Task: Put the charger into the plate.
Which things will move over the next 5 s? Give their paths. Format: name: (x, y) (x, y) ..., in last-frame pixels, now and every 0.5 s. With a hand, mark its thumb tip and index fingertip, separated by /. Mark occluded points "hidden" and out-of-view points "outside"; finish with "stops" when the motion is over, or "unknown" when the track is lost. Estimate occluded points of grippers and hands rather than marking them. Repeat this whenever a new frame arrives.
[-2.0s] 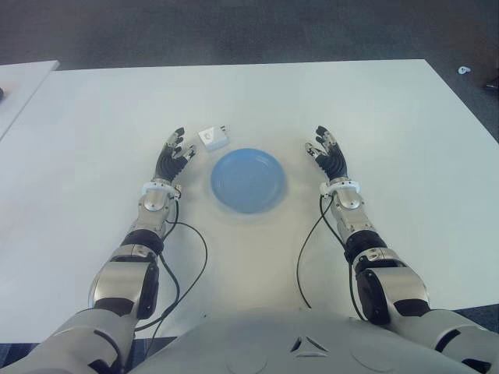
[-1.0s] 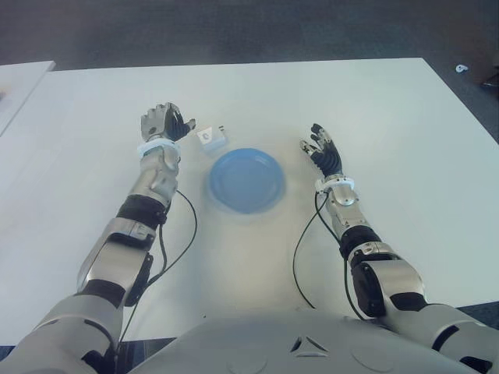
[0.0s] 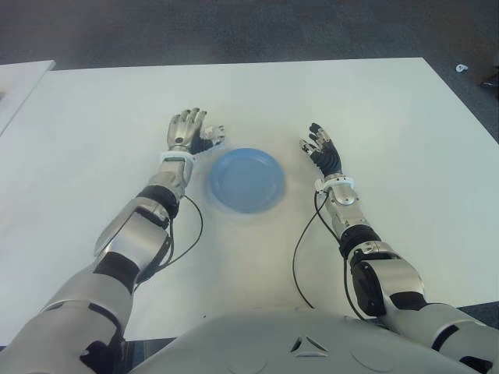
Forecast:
white charger: (214, 138) (216, 138) (218, 139) (219, 139) (217, 139) (209, 142) (199, 146) (188, 151) (184, 157) (179, 164) (174, 176)
left robot hand: (223, 137)/(205, 112) (230, 148)/(216, 125) (233, 147)/(220, 125) (233, 147)/(220, 125) (230, 147)/(219, 126) (221, 152)/(211, 129) (207, 158)/(200, 132) (193, 164)/(189, 136) (188, 170)/(186, 143) (182, 177)/(184, 150) (178, 189)/(182, 161)
right robot hand: (301, 141)/(311, 127) (301, 140)/(309, 127) (300, 141)/(307, 128) (301, 141)/(305, 130) (301, 142)/(303, 132) (301, 142)/(301, 133) stops

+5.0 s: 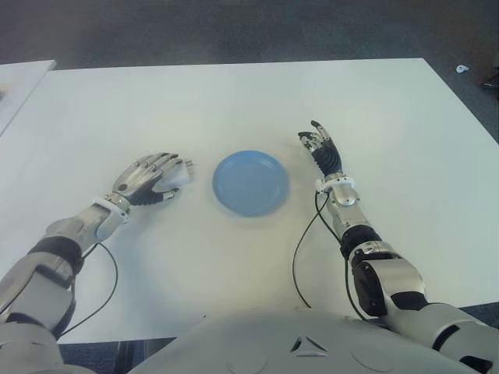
left robot hand: (178, 189)/(182, 161) (179, 205)/(183, 172) (178, 201)/(182, 168) (200, 199)/(200, 164) (201, 193)/(199, 157) (200, 188)/(198, 154) (197, 189)/(196, 157) (190, 189)/(190, 157) (183, 189)/(184, 157) (179, 189)/(180, 156) (176, 189)/(178, 156)

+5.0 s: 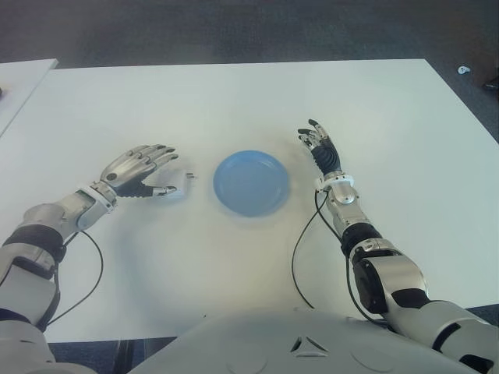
left robot hand: (176, 189)/(178, 156) (176, 191)/(177, 159) (178, 194)/(178, 163) (180, 196)/(180, 164) (182, 197)/(182, 164) (184, 196)/(182, 162) (185, 195)/(181, 161) (186, 192)/(174, 162) (187, 188)/(171, 160) stops

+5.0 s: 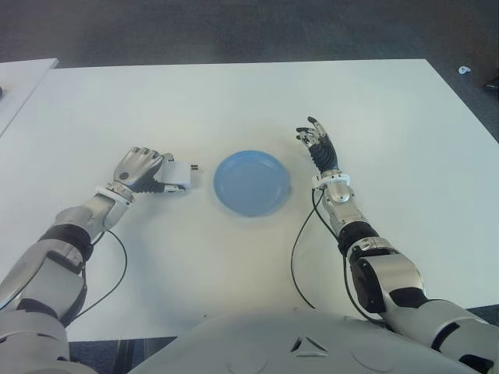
white charger: (177, 175) (186, 139) (199, 126) (219, 127) (247, 141) (254, 154) (256, 163) (255, 170) stops
left robot hand: (185, 188)/(172, 159) (195, 158)/(179, 122) (208, 145)/(193, 108) (228, 145)/(214, 108) (253, 157)/(243, 123) (259, 170)/(251, 137) (258, 177)/(255, 144) (253, 181)/(261, 141) (257, 180)/(261, 136) (257, 176)/(260, 130) (246, 159)/(243, 117)
right robot hand: (298, 136)/(296, 129) (296, 137)/(295, 130) (295, 137)/(294, 130) (295, 135)/(294, 128) (295, 135)/(295, 127) (296, 133)/(296, 125) (297, 132)/(297, 125) (299, 131)/(299, 124) (304, 131)/(305, 123) (313, 138)/(316, 127) (317, 145)/(323, 129)

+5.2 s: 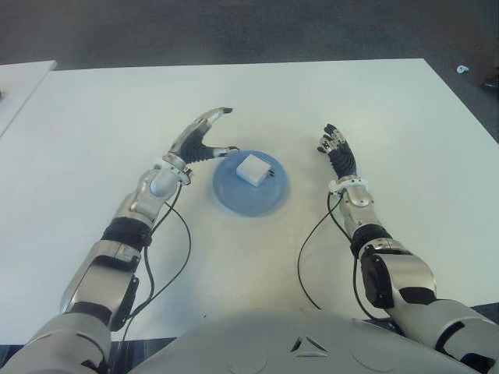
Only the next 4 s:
left robot hand: (239, 149)/(232, 110) (200, 134)/(198, 119) (183, 139)/(178, 121) (179, 149)/(172, 133) (187, 144)/(179, 133) (191, 140)/(184, 130) (194, 140)/(187, 130) (196, 140)/(188, 130) (200, 141)/(191, 129)

